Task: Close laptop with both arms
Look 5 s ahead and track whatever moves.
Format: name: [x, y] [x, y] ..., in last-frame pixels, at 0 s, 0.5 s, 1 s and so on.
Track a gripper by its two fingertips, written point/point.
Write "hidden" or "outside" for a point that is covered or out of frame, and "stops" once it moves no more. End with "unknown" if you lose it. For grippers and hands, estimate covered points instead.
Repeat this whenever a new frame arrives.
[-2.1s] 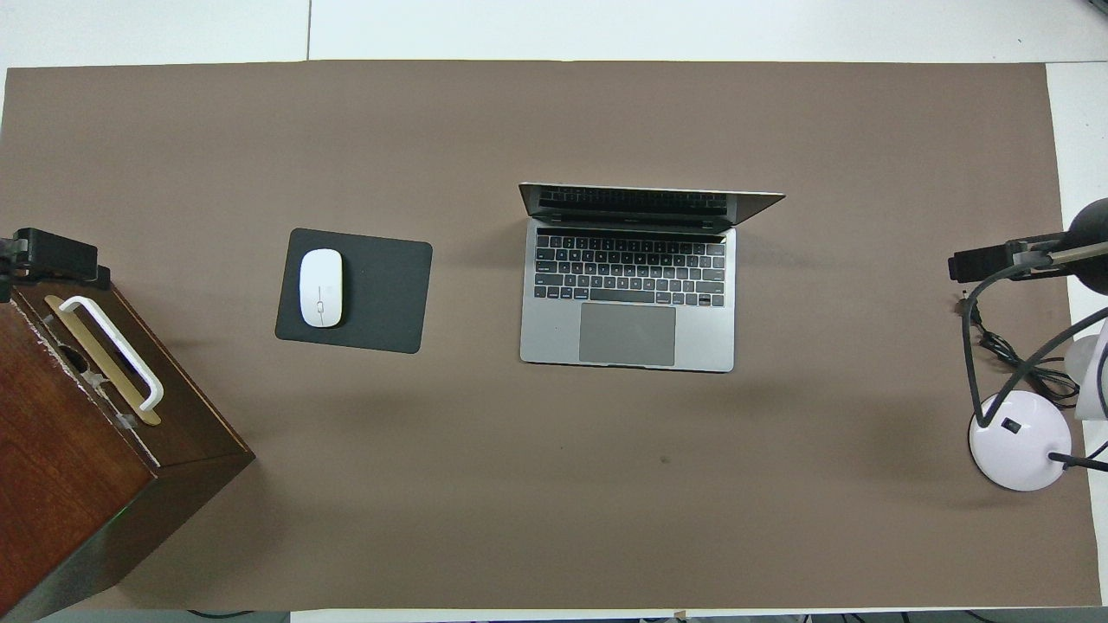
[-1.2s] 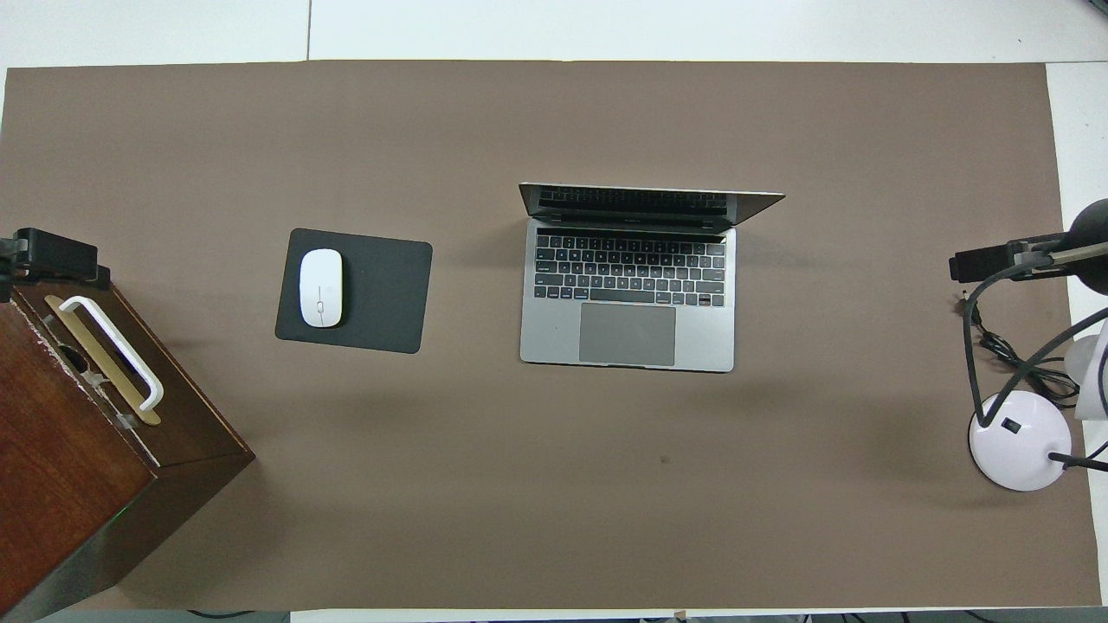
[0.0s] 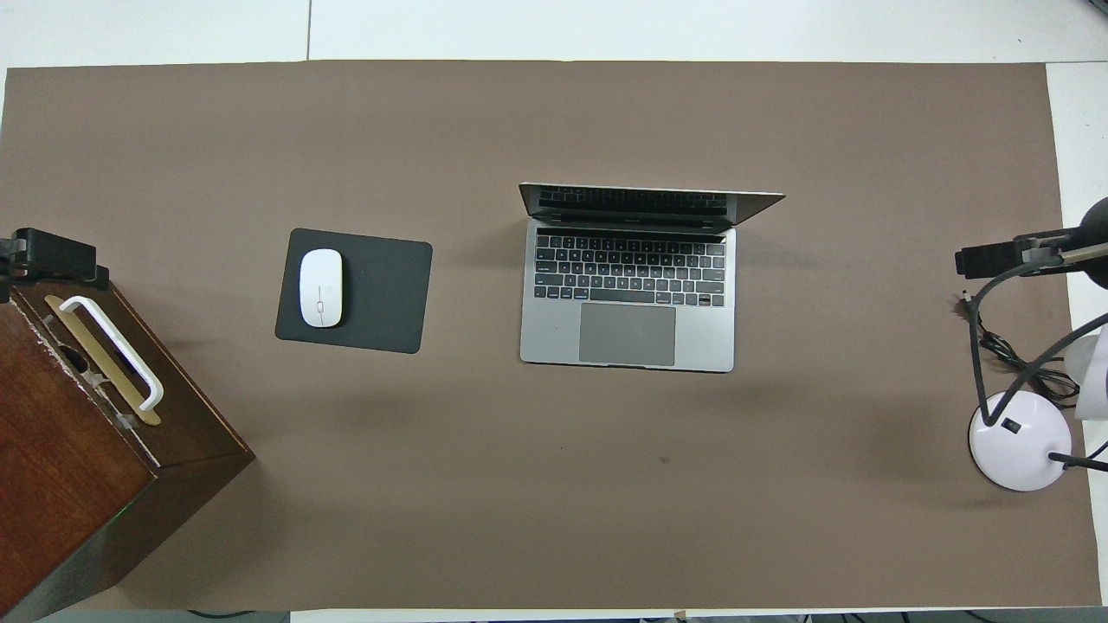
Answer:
robot's left gripper: [95, 278]/outside [94, 273]/outside [95, 275]/[17, 285] [71, 276]/[70, 276] [178, 260]/[177, 260] [297, 276]/[296, 276] [403, 306]/[402, 306] [486, 321]/[485, 321] [512, 323]/[511, 323] [517, 321]/[517, 321] [537, 323]/[537, 323]
robot's right gripper: [1055, 249]/[964, 262] [1058, 248]/[966, 260] [1038, 224]/[970, 233] [959, 128]/[958, 128] [793, 79]/[792, 79] [695, 108]/[694, 108] [693, 109]/[692, 109] [677, 95]/[677, 95] [672, 102]/[672, 102] [655, 109]/[654, 109] [653, 111]/[652, 111]

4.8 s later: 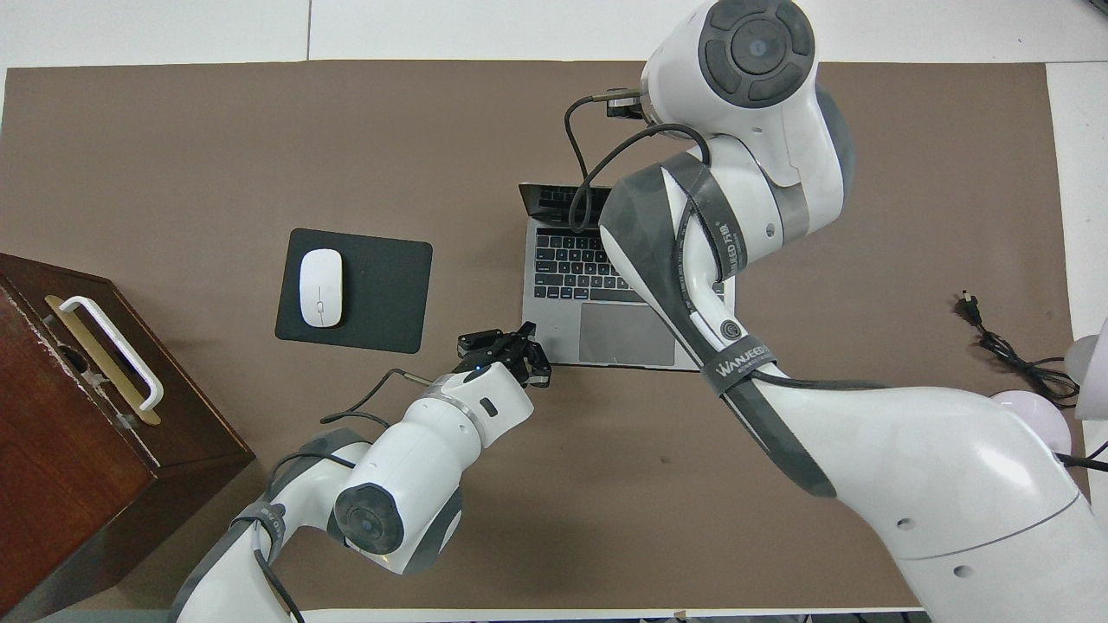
robot's right gripper: [654, 110]/[654, 110] [651, 117]/[651, 117] [653, 121]/[653, 121] [659, 129]/[658, 129] [655, 165]/[655, 165] [645, 194]/[645, 194] [658, 230]/[658, 230] [652, 242]/[651, 242] [648, 251]/[648, 251] stops

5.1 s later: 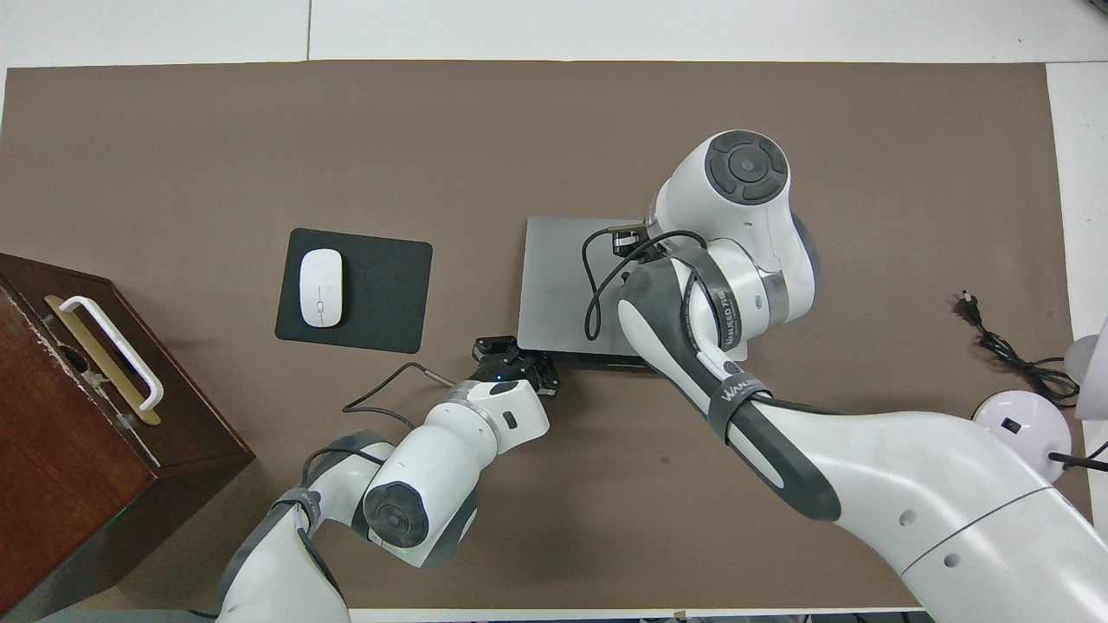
robot's left gripper: [542, 334]/[541, 333] [541, 333]/[541, 333] [535, 329]/[534, 329] [526, 332]/[525, 332] [511, 352]/[511, 352] [458, 384]/[458, 384] [353, 368]/[352, 368] [248, 327]/[218, 326] [164, 291]/[74, 301] [112, 265]/[17, 279] [130, 260]/[39, 275]
robot's right gripper: [647, 255]/[647, 255] [725, 210]/[725, 210] [985, 184]/[945, 189] [1057, 206]/[974, 216] [1044, 219]/[961, 229] [1050, 213]/[966, 224] [1068, 214]/[980, 226] [1069, 214]/[981, 226] [1070, 211]/[982, 224] [1075, 219]/[985, 229] [1067, 221]/[976, 233]

